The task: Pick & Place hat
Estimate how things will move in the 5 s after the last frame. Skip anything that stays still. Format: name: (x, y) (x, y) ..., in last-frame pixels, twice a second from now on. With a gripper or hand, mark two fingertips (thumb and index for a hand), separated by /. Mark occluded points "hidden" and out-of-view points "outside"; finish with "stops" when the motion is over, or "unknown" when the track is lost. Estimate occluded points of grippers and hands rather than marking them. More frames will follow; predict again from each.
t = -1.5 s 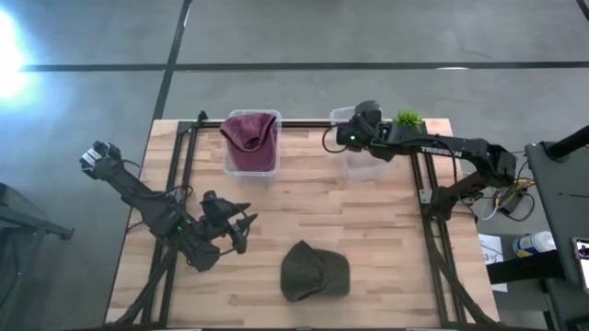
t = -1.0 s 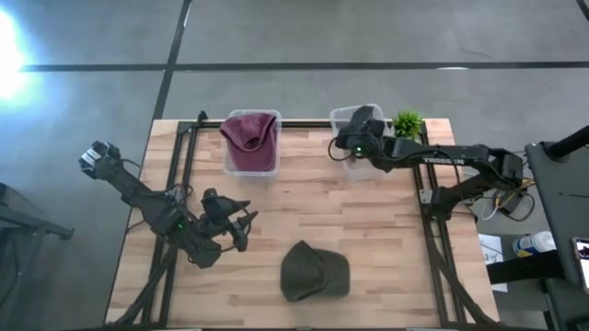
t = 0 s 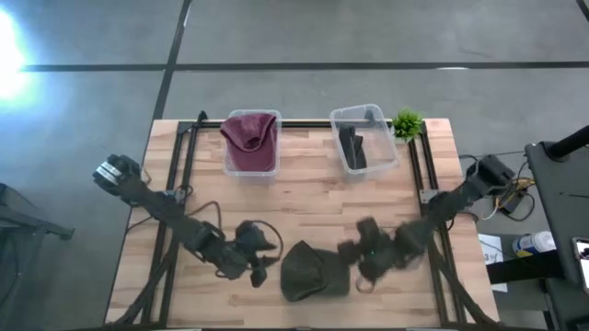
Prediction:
dark green cap: (314, 272) (313, 271) (313, 270) (312, 268) (313, 267) (315, 266) (318, 266) (325, 228) (350, 148) (360, 135) (361, 135)
robot's left gripper: (276, 247)/(280, 257) (287, 267)/(290, 278) (291, 280)/(293, 291) (294, 283)/(296, 294) (295, 281)/(297, 291) (297, 277)/(300, 288) (298, 274)/(301, 284) (286, 236)/(290, 247) (261, 198)/(266, 208) (255, 193)/(261, 203) (241, 183)/(247, 193)
robot's right gripper: (340, 247)/(350, 244) (344, 303)/(355, 303) (342, 295)/(352, 294) (342, 278)/(352, 279) (349, 266)/(358, 267) (336, 262)/(344, 264) (336, 260)/(339, 260) (339, 228)/(339, 228) (370, 141)/(370, 141) (380, 136)/(381, 136) (379, 130)/(379, 130)

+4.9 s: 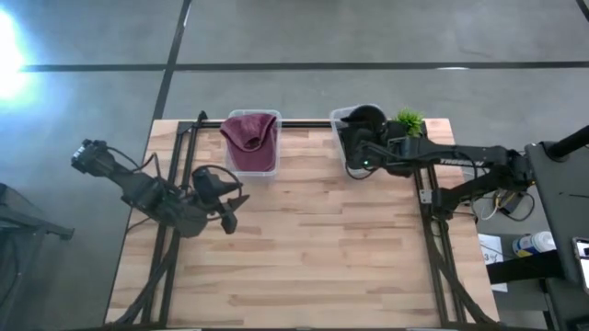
dark green cap: (362, 134) (360, 139) (358, 143) stops
robot's left gripper: (243, 185)/(249, 194) (239, 181)/(245, 190) (239, 190)/(242, 201) (250, 207)/(249, 217) (237, 200)/(235, 209) (235, 200)/(231, 209) (240, 195)/(238, 203) (240, 191)/(239, 198) (239, 190)/(238, 200) (231, 187)/(231, 198) (231, 188)/(231, 199)
robot's right gripper: (380, 131)/(380, 131) (366, 144)/(370, 144) (346, 151)/(355, 148) (329, 191)/(334, 187) (328, 208)/(330, 202) (340, 204)/(339, 197) (341, 205)/(341, 199) stops

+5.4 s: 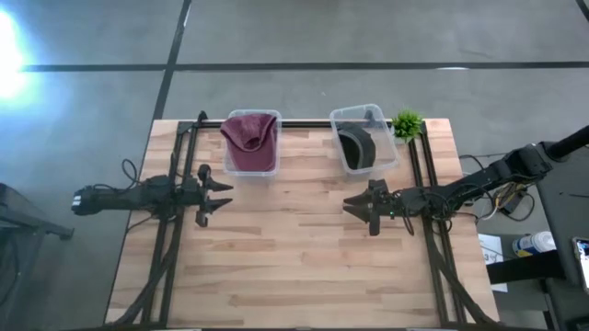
human hand: outside outside outside outside outside outside outside outside outside (587, 278)/(576, 271) (586, 259)/(573, 254)
robot's right gripper: (342, 207)/(343, 201) (345, 223)/(345, 215) (362, 215)/(359, 206) (376, 213)/(372, 205) stops

